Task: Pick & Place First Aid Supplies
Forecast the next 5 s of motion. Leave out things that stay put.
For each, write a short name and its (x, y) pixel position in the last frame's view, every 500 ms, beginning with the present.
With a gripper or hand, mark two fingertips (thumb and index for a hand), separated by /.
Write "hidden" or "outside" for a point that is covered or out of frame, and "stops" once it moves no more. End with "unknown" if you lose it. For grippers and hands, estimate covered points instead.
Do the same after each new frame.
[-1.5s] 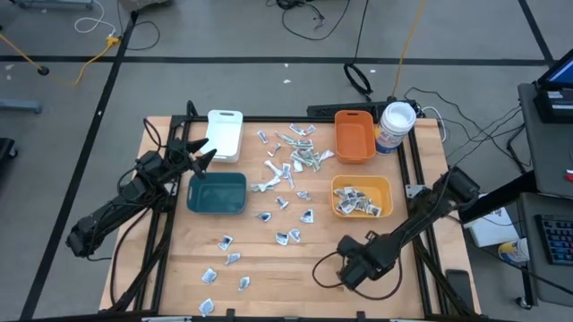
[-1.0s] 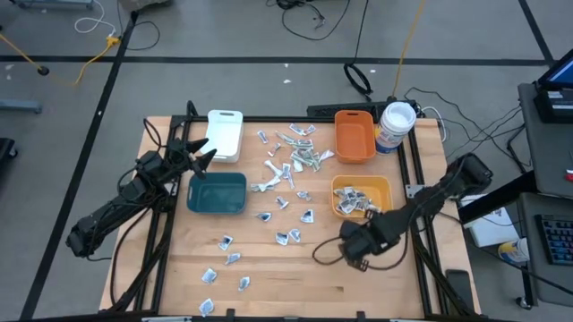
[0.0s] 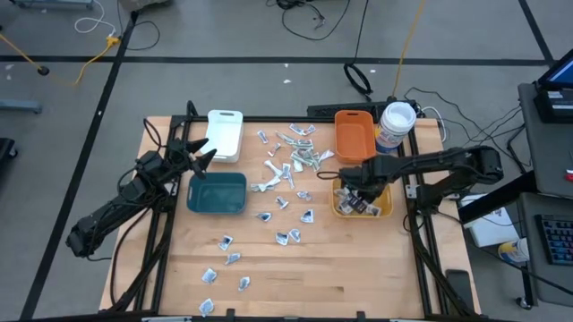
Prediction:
human hand: outside outside outside outside outside outside (321, 297)/(333, 281) (313, 284)/(325, 271) (315, 285)/(326, 273) (314, 290)/(331, 284) (315, 298)/(333, 290)
robot's right gripper: (368, 193)/(369, 192) (365, 195)/(369, 190) (353, 193)/(362, 184) (344, 194)/(349, 181) (333, 178)/(334, 164) (321, 143)/(324, 131) (306, 115)/(309, 104) (307, 127)/(306, 116) (311, 134)/(309, 124) (310, 135)/(310, 134) (311, 131)/(311, 131)

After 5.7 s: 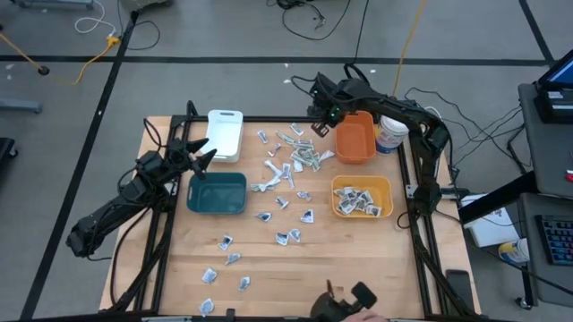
human hand: (347, 318)/(365, 310) (354, 316)/(374, 309) (361, 314)/(382, 308) (366, 313)/(386, 305) (368, 313)/(384, 302) (354, 311)/(369, 298) (329, 307)/(345, 294) (304, 303)/(321, 291) (312, 308)/(326, 298) (319, 312)/(331, 305) outside
robot's right gripper: (331, 119)/(332, 119) (351, 132)/(351, 132) (353, 134)/(354, 132) (352, 136)/(360, 127) (354, 138)/(356, 126) (333, 134)/(333, 121) (315, 135)/(315, 123) (303, 140)/(303, 128) (303, 138)/(303, 134) (304, 138)/(304, 138) (315, 129)/(315, 129)

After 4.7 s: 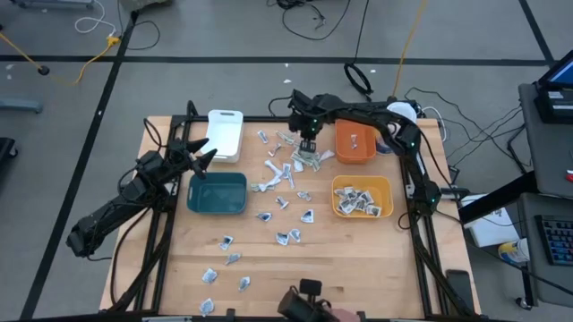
human hand: (322, 314)/(333, 308) outside outside outside outside outside (315, 311)/(344, 304) (314, 310)/(342, 304) (313, 306)/(341, 299) stops
robot's right gripper: (304, 133)/(304, 133) (328, 129)/(328, 129) (351, 137)/(351, 137) (349, 139)/(351, 132) (338, 130)/(344, 121) (313, 118)/(321, 111) (296, 118)/(303, 112) (293, 130)/(300, 124) (295, 130)/(302, 124) (298, 135)/(304, 132) (298, 133)/(299, 133)

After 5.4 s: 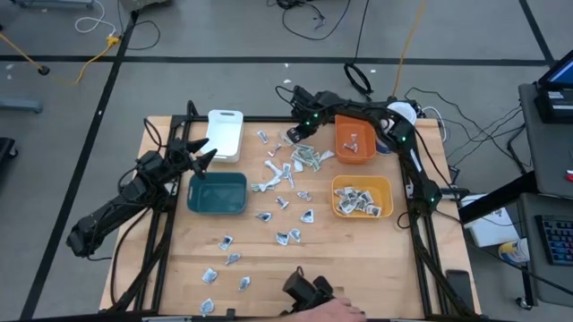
human hand: (319, 307)/(347, 301) (341, 312)/(368, 307) (355, 316)/(380, 310) outside outside outside (367, 314)/(387, 315) (355, 316)/(367, 309) outside outside outside
robot's right gripper: (301, 135)/(301, 135) (307, 129)/(307, 129) (333, 129)/(333, 129) (354, 135)/(354, 135) (353, 136)/(355, 135) (348, 139)/(352, 131) (335, 140)/(332, 131) (310, 153)/(304, 147) (298, 170)/(291, 167) (290, 175)/(283, 174) (293, 181)/(285, 180)

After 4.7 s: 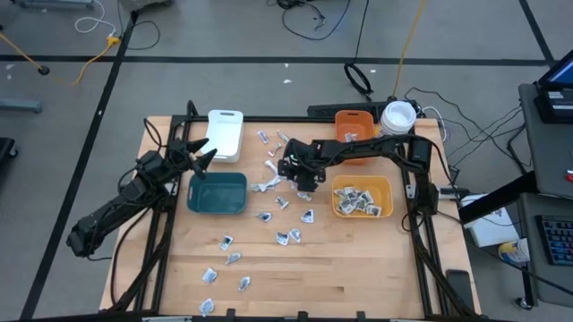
small wrapped bandage: (291, 181) hidden hidden hidden (290, 160) hidden hidden hidden (352, 143) stops
robot's right gripper: (294, 177)/(286, 176) (293, 184)/(285, 183) (291, 186)/(291, 185) (289, 181)/(289, 180) (295, 145)/(295, 145) (329, 121)/(329, 121) (345, 124)/(346, 124) (338, 126)/(346, 123) (335, 121)/(344, 115) (322, 135)/(323, 124) (313, 144)/(314, 133)

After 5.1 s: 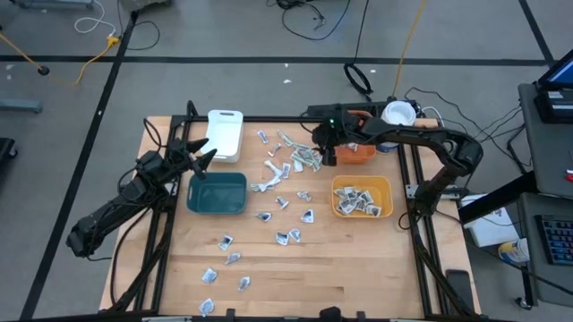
long wrapped bandage: (315, 163) (315, 163) hidden (312, 167) (312, 168) (312, 175) stops
robot's right gripper: (312, 144)/(312, 134) (300, 142)/(300, 138) (301, 150)/(301, 146) (301, 151)/(301, 148) (303, 149)/(304, 145) (305, 153)/(305, 150) (309, 149)/(309, 149) (311, 143)/(311, 143) (314, 141)/(314, 141) (336, 124)/(336, 124) (350, 128)/(350, 128)

